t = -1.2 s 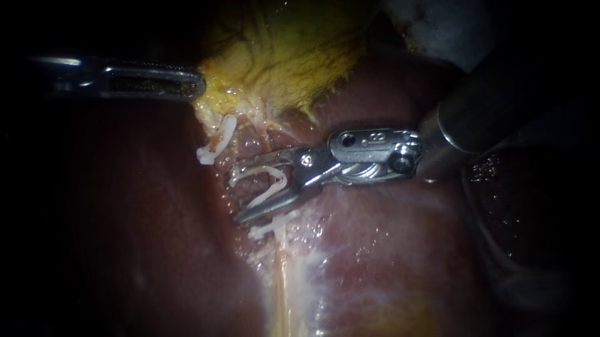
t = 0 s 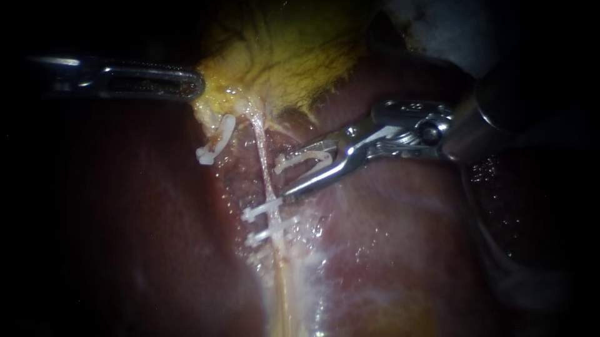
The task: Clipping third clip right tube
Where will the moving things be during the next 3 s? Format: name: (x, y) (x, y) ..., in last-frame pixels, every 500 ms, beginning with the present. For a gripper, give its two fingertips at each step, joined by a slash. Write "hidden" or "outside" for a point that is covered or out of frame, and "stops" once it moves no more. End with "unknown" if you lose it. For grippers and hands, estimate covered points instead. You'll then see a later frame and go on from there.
white surgical clip: (304, 168) (287, 166) (271, 164) (255, 161) (248, 157) (241, 152) (236, 150)
right gripper: (277, 160)/(280, 199) (257, 161)/(262, 195) (238, 163)/(244, 191) (218, 164)/(226, 187) (211, 159)/(218, 180) (203, 155)/(210, 173) (199, 153)/(205, 168)

